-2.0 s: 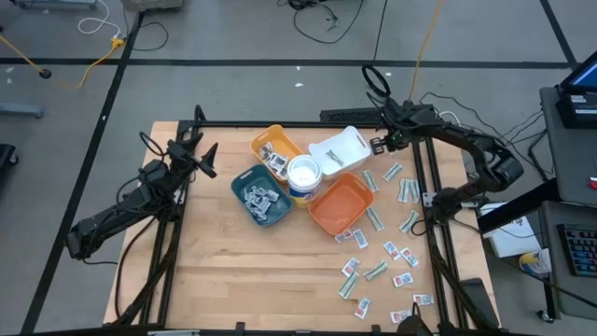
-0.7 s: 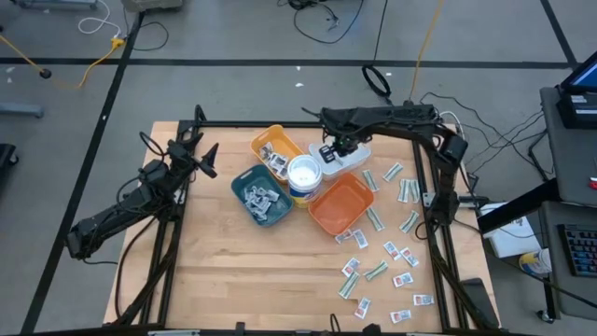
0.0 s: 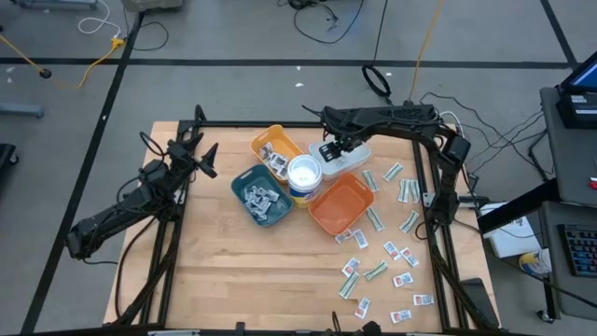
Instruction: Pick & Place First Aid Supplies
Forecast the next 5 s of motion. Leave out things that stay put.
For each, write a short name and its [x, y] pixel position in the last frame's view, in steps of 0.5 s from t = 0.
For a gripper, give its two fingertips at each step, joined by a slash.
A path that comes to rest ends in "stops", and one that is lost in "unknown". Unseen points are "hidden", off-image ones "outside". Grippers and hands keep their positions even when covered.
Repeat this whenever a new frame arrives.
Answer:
green and white bandage packet: [370, 181] [370, 181] [370, 181] [370, 181] [370, 181] [370, 181] hidden hidden hidden [340, 157] [332, 160]
robot's right gripper: [335, 148]/[345, 143] [346, 146]/[356, 142] [363, 157]/[373, 153] [368, 167]/[378, 163] [368, 179]/[378, 176] [368, 181]/[375, 178] [370, 179]/[371, 179] [378, 173]/[378, 172] [357, 152]/[357, 152] [341, 150]/[341, 150] [334, 154]/[338, 151]

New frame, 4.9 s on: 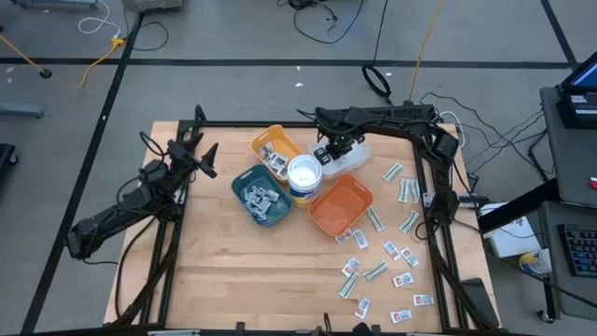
green and white bandage packet: [393, 172] [393, 172] [393, 172] [393, 172] [393, 172] [390, 172] [391, 165] hidden hidden hidden [330, 159]
robot's right gripper: [335, 152]/[337, 151] [342, 147]/[351, 142] [370, 150]/[380, 148] [390, 154]/[400, 155] [389, 164]/[398, 165] [386, 167]/[391, 168] [393, 162]/[393, 162] [391, 151]/[391, 151] [357, 141]/[357, 141] [340, 146]/[340, 146] [333, 150]/[336, 147]

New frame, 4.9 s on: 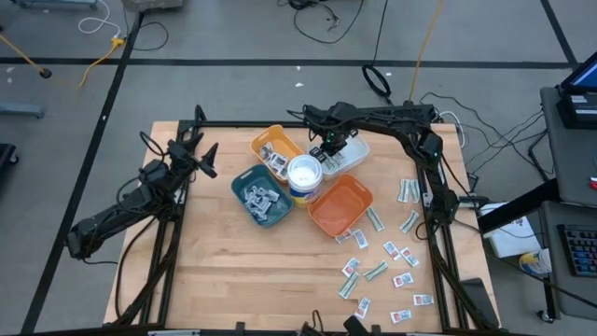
robot's right gripper: [334, 149]/[335, 148] [331, 149]/[340, 141] [347, 149]/[357, 142] [367, 182]/[378, 176] [378, 206]/[389, 199] [373, 222]/[382, 214] [371, 223]/[377, 218] [385, 223]/[385, 223] [392, 211]/[392, 211] [369, 177]/[369, 177] [347, 149]/[347, 149]

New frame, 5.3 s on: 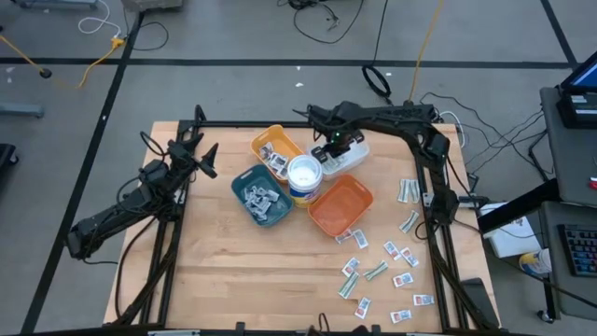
green and white bandage packet: [404, 190] [404, 190] [404, 190] [404, 190] [404, 190] [404, 190] [404, 190] [400, 190] [398, 184] [396, 175] [370, 150]
robot's right gripper: [338, 152]/[338, 152] [332, 157]/[336, 154] [333, 150]/[345, 148] [347, 148]/[358, 148] [378, 169]/[391, 171] [401, 183]/[413, 185] [398, 190]/[410, 191] [394, 191]/[396, 192] [395, 183]/[395, 183] [401, 175]/[401, 175] [370, 149]/[370, 149]

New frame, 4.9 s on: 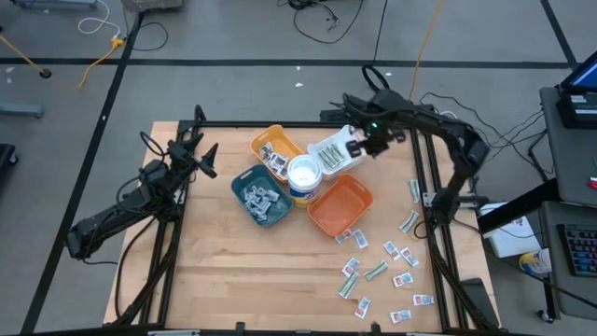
green and white bandage packet: [375, 152] [353, 143] [344, 155] [340, 157] stops
green and white bandage packet: [414, 190] [414, 190] [414, 190] [414, 190] [414, 190] [414, 190] [414, 190] [414, 190] [413, 190] [409, 189] [404, 184]
robot's right gripper: [376, 154]/[376, 154] [354, 141]/[354, 141] [347, 156]/[347, 156] [338, 157]/[345, 153] [343, 147]/[353, 144] [364, 158]/[375, 156] [400, 180]/[411, 177] [403, 187]/[415, 185] [403, 191]/[414, 191] [403, 189]/[405, 190] [401, 187]/[401, 187]

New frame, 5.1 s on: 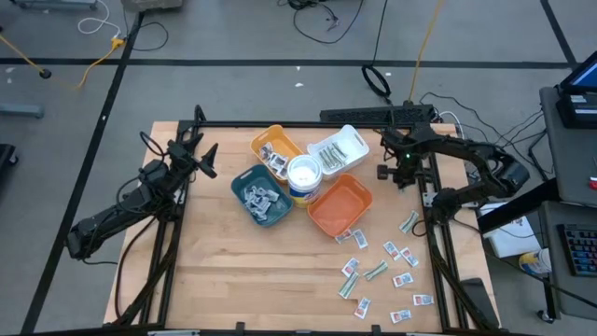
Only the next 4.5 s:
green and white bandage packet: [403, 183] [400, 165] [367, 143] [345, 145] [335, 157] stops
robot's right gripper: [401, 184]/[401, 184] [403, 165]/[403, 165] [370, 143]/[370, 143] [347, 142]/[347, 142] [339, 152]/[341, 151] [338, 140]/[349, 136] [359, 156]/[370, 157] [381, 187]/[393, 189] [397, 210]/[408, 213] [398, 219]/[407, 223]

